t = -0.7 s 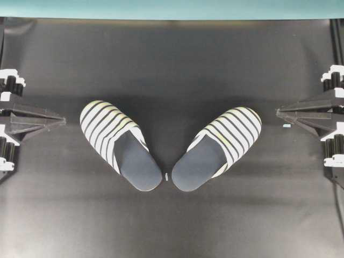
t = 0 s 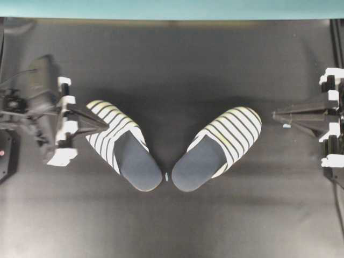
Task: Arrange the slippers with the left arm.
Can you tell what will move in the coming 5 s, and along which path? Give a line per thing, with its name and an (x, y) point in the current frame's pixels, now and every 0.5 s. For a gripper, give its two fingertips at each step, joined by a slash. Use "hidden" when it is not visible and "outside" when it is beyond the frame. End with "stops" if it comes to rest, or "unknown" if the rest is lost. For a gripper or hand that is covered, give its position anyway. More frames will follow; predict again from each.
striped slipper: (120, 145) (120, 145) (120, 145) (125, 141) (131, 136) (137, 131) (140, 135) (141, 142) (147, 139) stops
robot's left gripper: (106, 122)/(106, 126) (111, 112)/(121, 146) (115, 111)/(129, 140) (112, 111)/(126, 138) (120, 120)/(120, 124) (138, 99)/(139, 103) (149, 105)/(149, 109) (149, 120)/(150, 124) (152, 116)/(152, 120) (152, 118)/(153, 128) (159, 115)/(155, 148)
robot's right gripper: (282, 118)/(282, 113) (289, 115)/(288, 110) (292, 117)/(291, 112) (293, 117)/(292, 111) (293, 117)/(293, 111) (292, 118)/(291, 113) stops

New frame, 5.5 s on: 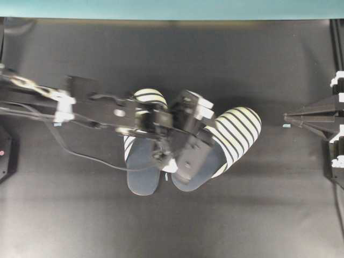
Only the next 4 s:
striped slipper: (217, 148) (217, 148) (217, 152) (211, 140) (203, 130) (198, 128) (192, 127) (193, 131) (195, 137)
robot's left gripper: (218, 121)/(201, 152) (239, 129)/(220, 156) (231, 136)/(229, 139) (228, 120)/(227, 123) (195, 109)/(195, 113) (198, 108)/(198, 111) (195, 105)/(196, 108) (194, 97)/(198, 123) (195, 100)/(198, 130)

